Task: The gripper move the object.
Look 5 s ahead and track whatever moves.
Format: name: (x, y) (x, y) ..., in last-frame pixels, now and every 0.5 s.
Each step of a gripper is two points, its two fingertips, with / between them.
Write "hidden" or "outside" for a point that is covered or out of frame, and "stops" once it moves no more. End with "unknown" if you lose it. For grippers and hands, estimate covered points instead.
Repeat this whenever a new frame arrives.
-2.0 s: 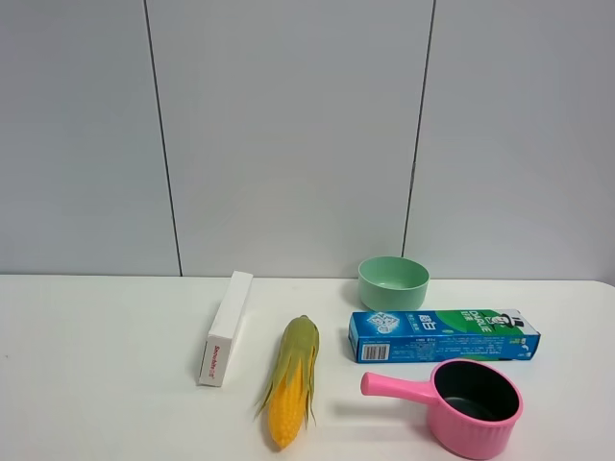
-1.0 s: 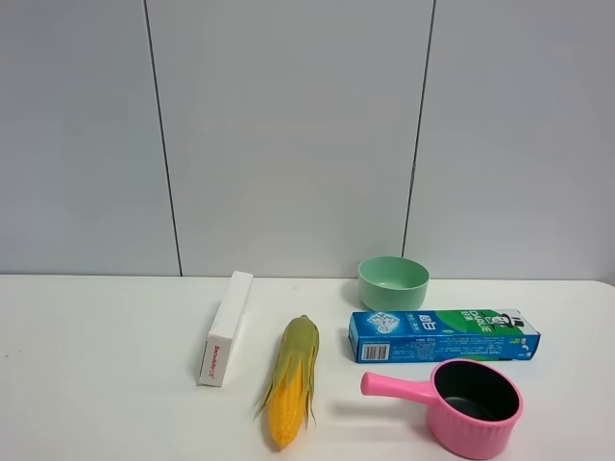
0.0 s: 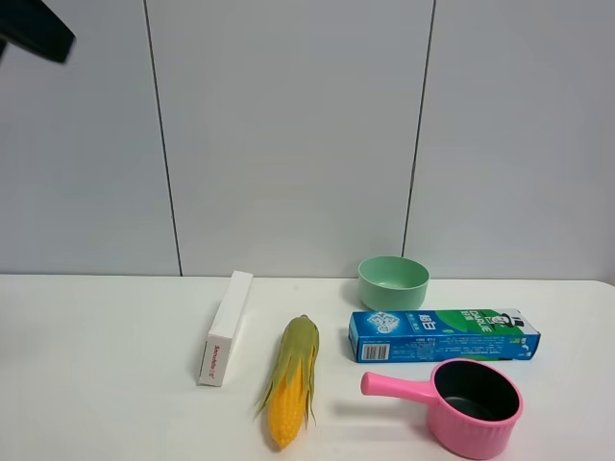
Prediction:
white carton with red lettering: (226, 328) (226, 328) (226, 328) (226, 328) (226, 328) (226, 328) (260, 290) (303, 241) (345, 193) (398, 228) (425, 292)
black two-finger gripper: (0, 56)/(69, 52) (176, 182)/(242, 189) (202, 259)/(273, 264) (200, 289)/(272, 299) (191, 308)/(260, 326) (189, 320)/(255, 341) (232, 289)/(283, 308) (284, 248)/(320, 262) (337, 207)/(356, 217) (393, 242)/(406, 251) (426, 302)/(440, 312)

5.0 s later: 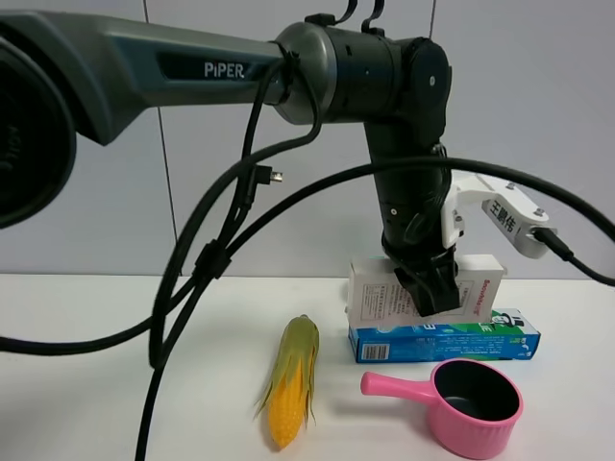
white carton with red lettering: (425, 292) (434, 310) (439, 326) (439, 336) (437, 341) (433, 349) stops
black two-finger gripper: (426, 302)/(440, 312) (438, 322)/(452, 333) (444, 340)/(458, 352) (443, 350)/(457, 363) (440, 345)/(458, 364) (434, 325)/(459, 350) (414, 249)/(445, 269) (332, 133)/(371, 157) (211, 130)/(252, 153) (49, 161)/(80, 183) outside

